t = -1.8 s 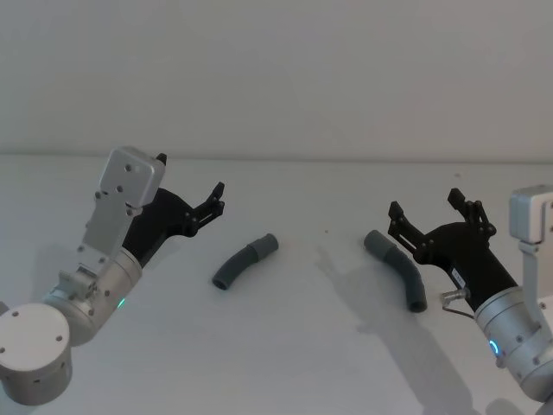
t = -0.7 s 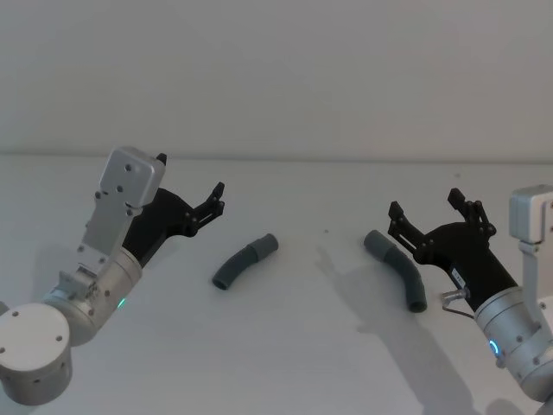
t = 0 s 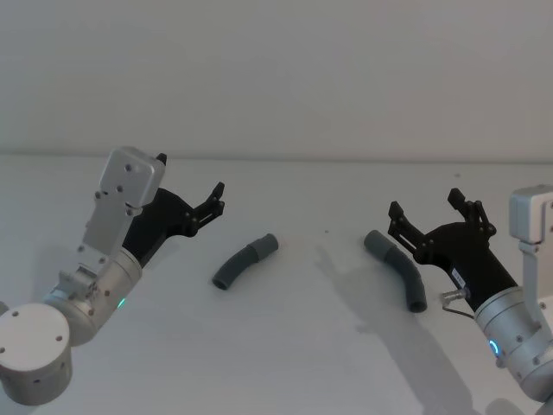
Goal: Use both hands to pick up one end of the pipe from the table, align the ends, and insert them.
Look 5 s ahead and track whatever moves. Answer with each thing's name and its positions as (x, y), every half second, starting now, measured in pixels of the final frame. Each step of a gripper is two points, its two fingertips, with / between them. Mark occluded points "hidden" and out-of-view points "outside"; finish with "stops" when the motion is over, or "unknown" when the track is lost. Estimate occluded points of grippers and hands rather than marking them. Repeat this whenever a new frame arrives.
robot's left gripper: (166, 157)/(220, 187) (166, 157)/(220, 188) (167, 158)/(221, 188) (185, 174)/(233, 208) (206, 195)/(247, 234) (214, 210)/(252, 247) (224, 218)/(261, 253) (230, 225)/(265, 260) (234, 227)/(268, 263) (243, 228)/(275, 265) (248, 235)/(280, 271)

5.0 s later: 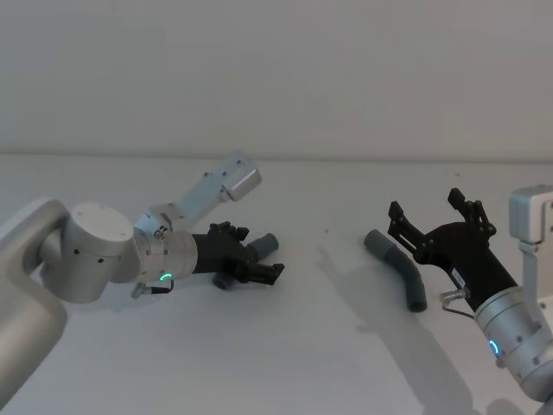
robot's left gripper: (248, 235)/(280, 271) (250, 241)/(279, 273) (257, 249)/(272, 266) stops
robot's right gripper: (395, 203)/(453, 189) (395, 203)/(453, 189) (395, 203)/(453, 189) (395, 203)/(453, 189) (382, 217)/(439, 200) (380, 239)/(433, 224) (386, 251)/(437, 238) (385, 254)/(434, 241) (384, 264)/(432, 250) (382, 271)/(430, 257) (381, 273)/(428, 259)

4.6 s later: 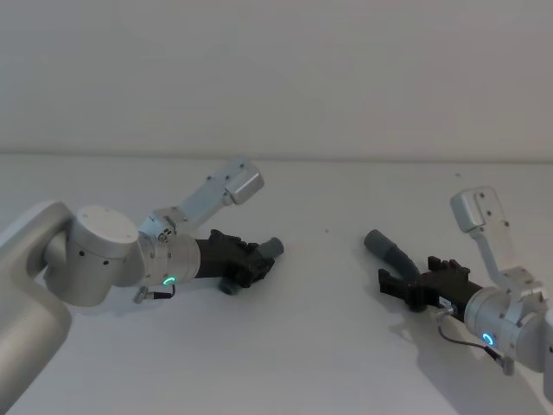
gray hose with white connector: (253, 262) (253, 262) (253, 262) (253, 262) (255, 249) (257, 235) (267, 226) (276, 230) (281, 245) (284, 257) (290, 261)
gray hose with open socket: (400, 267) (401, 267) (402, 267) (403, 267) (398, 259) (394, 251) (398, 254) (411, 269) (421, 288) (426, 299) (421, 300)
robot's left gripper: (258, 252)/(270, 264) (258, 252)/(270, 264) (258, 252)/(270, 264) (258, 252)/(269, 264) (256, 248)/(268, 260) (262, 225)/(273, 239) (276, 213)/(284, 230) (285, 222)/(290, 241) (288, 238)/(290, 257) (293, 249)/(293, 269) (299, 253)/(299, 272)
robot's right gripper: (382, 272)/(429, 257) (381, 273)/(427, 259) (391, 269)/(417, 261) (401, 267)/(409, 265) (398, 265)/(405, 263) (391, 252)/(398, 248) (398, 256)/(404, 250) (416, 277)/(420, 269) (429, 298)/(431, 289) (433, 305)/(435, 296) (429, 307)/(431, 298)

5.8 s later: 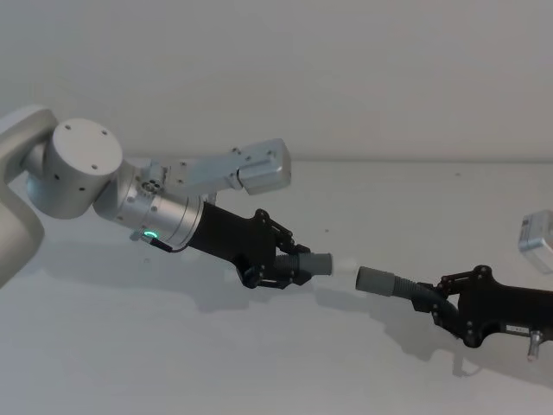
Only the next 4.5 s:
gray hose with white connector: (298, 266) (293, 271) (296, 274) (298, 278) (301, 282) (302, 283) stops
robot's left gripper: (307, 259)/(307, 279) (302, 264)/(302, 283) (308, 265)/(307, 284) (312, 269)/(311, 288) (311, 276)/(310, 295) (312, 277)/(311, 296) (316, 274)/(315, 293) (318, 278)/(317, 297) stops

